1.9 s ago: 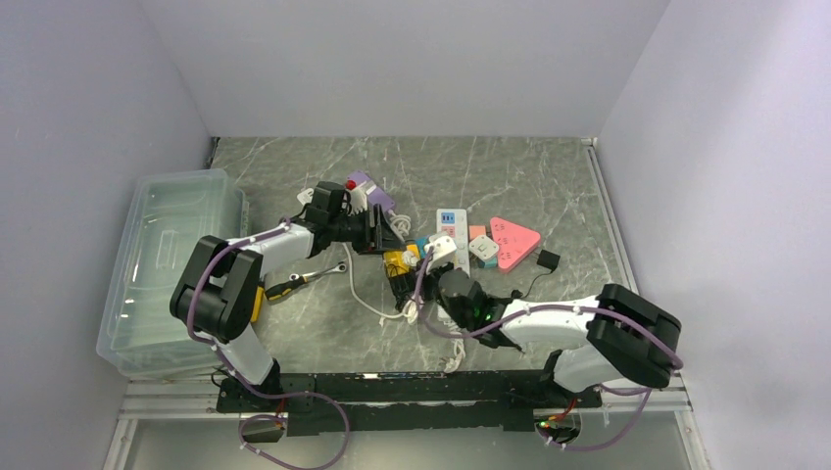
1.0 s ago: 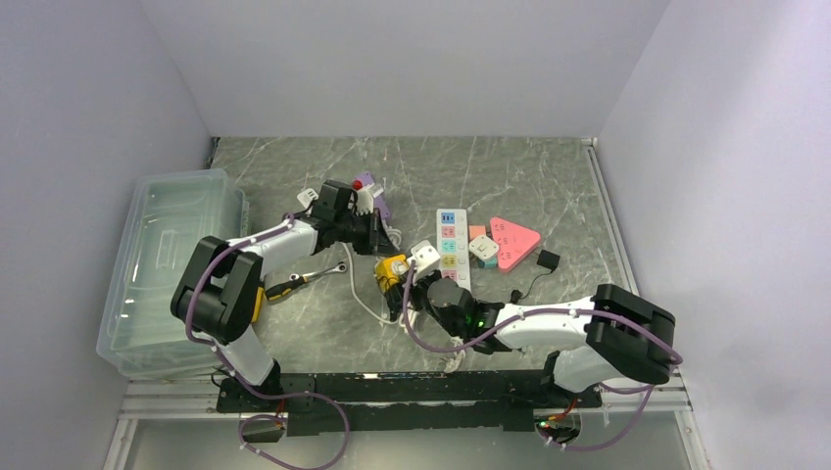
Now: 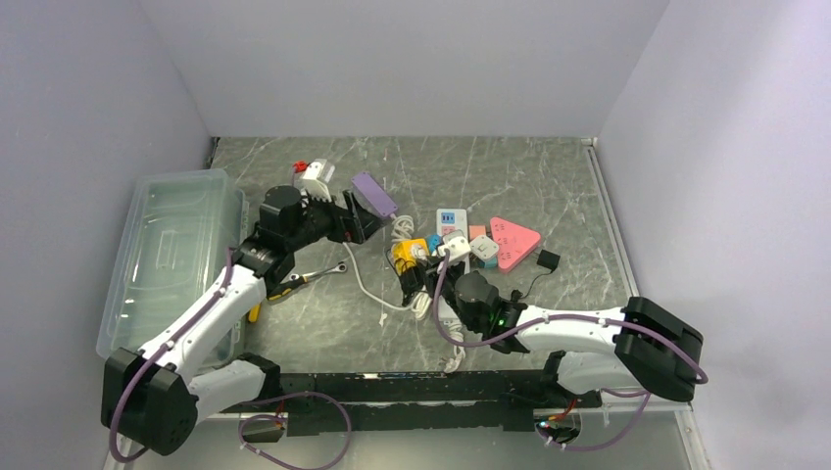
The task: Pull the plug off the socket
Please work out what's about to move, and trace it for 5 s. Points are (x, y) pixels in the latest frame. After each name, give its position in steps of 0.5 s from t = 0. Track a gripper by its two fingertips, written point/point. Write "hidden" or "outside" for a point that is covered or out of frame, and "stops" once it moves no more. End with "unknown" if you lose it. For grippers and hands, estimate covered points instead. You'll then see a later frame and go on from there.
yellow cube socket: (410, 253) (405, 256) (402, 257) (404, 256) (402, 255) (401, 254) (398, 254) (396, 254) (391, 257) (384, 267) (384, 266)
white plug: (419, 252) (414, 253) (411, 252) (413, 250) (410, 249) (409, 248) (406, 248) (403, 249) (404, 250) (399, 261) (400, 260)
blue plug adapter: (434, 243) (428, 244) (427, 244) (430, 243) (428, 243) (427, 243) (425, 243) (423, 243) (417, 244) (411, 252) (410, 252)
black power adapter: (412, 278) (407, 281) (404, 282) (403, 280) (400, 279) (398, 278) (394, 278) (391, 278) (390, 279) (385, 289) (385, 288)
robot's left gripper: (358, 216)/(384, 220) (374, 239)/(397, 237) (387, 247)/(406, 240) (387, 249)/(408, 239) (391, 249)/(407, 239) (394, 245)/(406, 238) (393, 245)/(405, 238) (389, 245)/(402, 239) (383, 245)/(398, 240) (377, 255)/(394, 250) (375, 261)/(391, 255)
robot's right gripper: (418, 259)/(423, 256) (412, 261)/(416, 258) (411, 261)/(415, 258) (412, 257)/(416, 255) (408, 258)/(413, 256) (408, 256)/(413, 254) (406, 255)/(411, 254) (402, 258)/(407, 256) (404, 259)/(409, 257) (400, 271)/(404, 269) (399, 275)/(404, 272)

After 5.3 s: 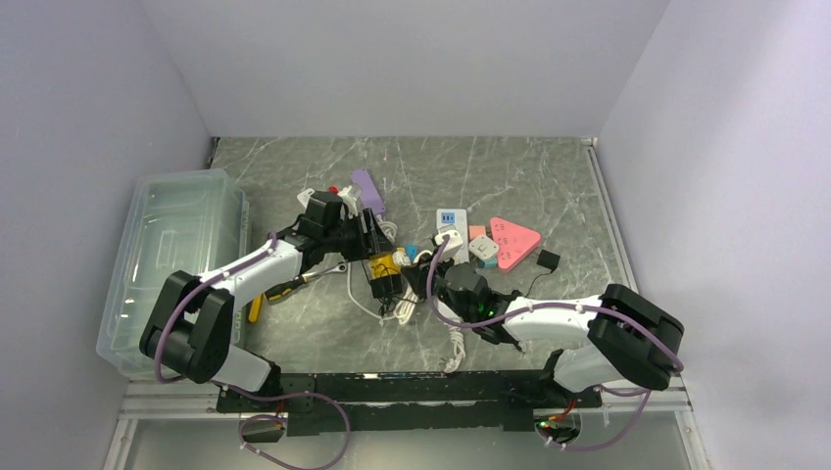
yellow cube socket: (384, 265) (381, 265) (373, 264) (367, 254) (365, 241) (362, 229) (368, 248) (370, 252) (371, 258) (374, 266) (366, 260)
white plug: (401, 258) (399, 259) (398, 255) (416, 238) (452, 229) (487, 219) (491, 218) hidden hidden hidden hidden
blue plug adapter: (410, 252) (407, 252) (396, 252) (387, 242) (387, 230) (387, 218) (393, 242) (395, 247) (396, 255) (398, 263) (390, 261)
black power adapter: (386, 287) (382, 287) (374, 286) (367, 276) (363, 265) (360, 253) (360, 271) (360, 273) (359, 279) (361, 285) (353, 279)
robot's left gripper: (376, 253)/(393, 248) (376, 255)/(393, 250) (366, 257)/(383, 251) (354, 243)/(370, 235) (355, 193)/(369, 184) (351, 209)/(364, 203) (362, 233)/(374, 230) (364, 236)/(376, 237) (366, 241)/(379, 244) (370, 247)/(384, 251) (358, 237)/(374, 240)
robot's right gripper: (404, 266)/(408, 264) (403, 269)/(407, 267) (398, 268)/(403, 265) (419, 244)/(424, 242) (456, 224)/(461, 224) (492, 214)/(497, 215) (479, 222)/(497, 225) (446, 226)/(479, 220) (421, 243)/(447, 235) (405, 245)/(428, 239) (392, 255)/(413, 247)

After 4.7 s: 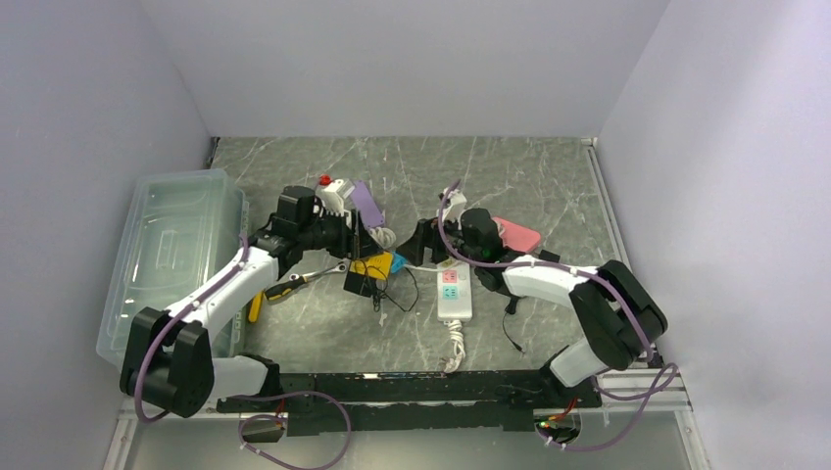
yellow cube socket: (373, 265) (361, 255) (359, 252) (365, 255) (368, 257) (369, 256) (372, 263) (384, 258) stops
black power adapter: (360, 284) (348, 274) (345, 271) (350, 274) (353, 276) (357, 277) (371, 289) (388, 282) (390, 282) (388, 284) (384, 286)
robot's left gripper: (367, 246)/(382, 249) (351, 232)/(367, 234) (353, 234)/(367, 235) (361, 236)/(372, 237) (365, 240)/(375, 239) (360, 240)/(377, 236) (340, 231)/(367, 233) (359, 242)/(385, 250) (372, 244)/(396, 252) (375, 249)/(398, 254) (376, 252)/(399, 257)
robot's right gripper: (397, 250)/(420, 242) (391, 258)/(412, 250) (405, 257)/(426, 242) (389, 281)/(403, 259) (390, 274)/(397, 264) (391, 272)/(395, 267) (395, 275)/(399, 270) (405, 264)/(410, 261) (414, 262)/(419, 258) (411, 260)/(416, 257) (407, 273)/(411, 269)

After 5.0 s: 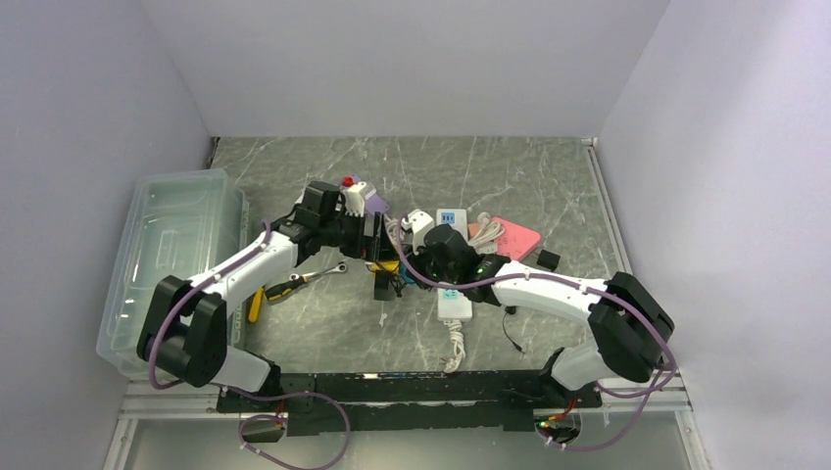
black power adapter: (384, 286) (378, 285) (377, 283) (378, 280) (376, 280) (373, 280) stops
robot's left gripper: (376, 252)/(399, 257) (377, 253)/(402, 263) (367, 231)/(395, 245) (370, 248)/(400, 259) (369, 253)/(399, 264) stops
robot's right gripper: (407, 272)/(412, 269) (405, 273)/(410, 270) (404, 270)/(408, 266) (406, 267)/(411, 264) (406, 266)/(411, 263) (401, 268)/(406, 265) (402, 269)/(406, 265) (401, 268)/(411, 259) (396, 268)/(414, 249) (396, 264)/(399, 260) (397, 265)/(400, 261)

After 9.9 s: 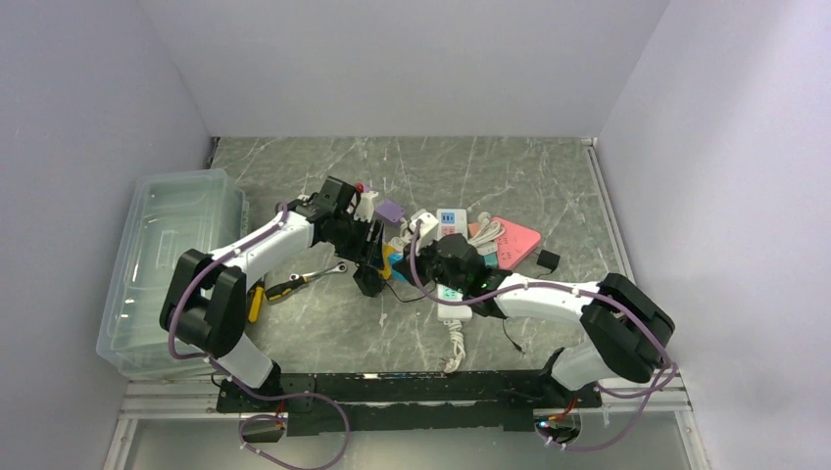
yellow cube socket: (380, 261) (378, 256) (378, 249) (370, 245) (366, 242) (364, 241) (363, 241) (374, 231) (380, 236) (379, 251) (379, 261)
blue plug adapter: (401, 267) (414, 255) (415, 248) (413, 244) stops
black power adapter: (369, 280) (363, 276) (360, 271) (354, 266) (353, 264) (355, 265) (356, 264) hidden hidden (402, 247) (401, 253)
purple power strip: (382, 206) (382, 205) (379, 204) (374, 196) (371, 192) (370, 189) (370, 188) (368, 187) (360, 197) (349, 211) (341, 219)
robot's left gripper: (364, 262)/(382, 266) (363, 260)/(382, 265) (365, 249)/(381, 254) (350, 245)/(366, 243) (350, 251)/(366, 243) (350, 252)/(366, 243) (347, 251)/(363, 241) (347, 249)/(369, 234) (332, 219)/(359, 218) (360, 242)/(382, 274) (364, 240)/(385, 272)
robot's right gripper: (395, 264)/(399, 261) (412, 249)/(416, 247) (422, 247)/(439, 244) (423, 245)/(452, 236) (353, 279)/(379, 258) (345, 284)/(359, 271) (354, 274)/(369, 262) (371, 265)/(380, 258) (406, 244)/(416, 238) (399, 269)/(403, 263) (398, 272)/(402, 266)

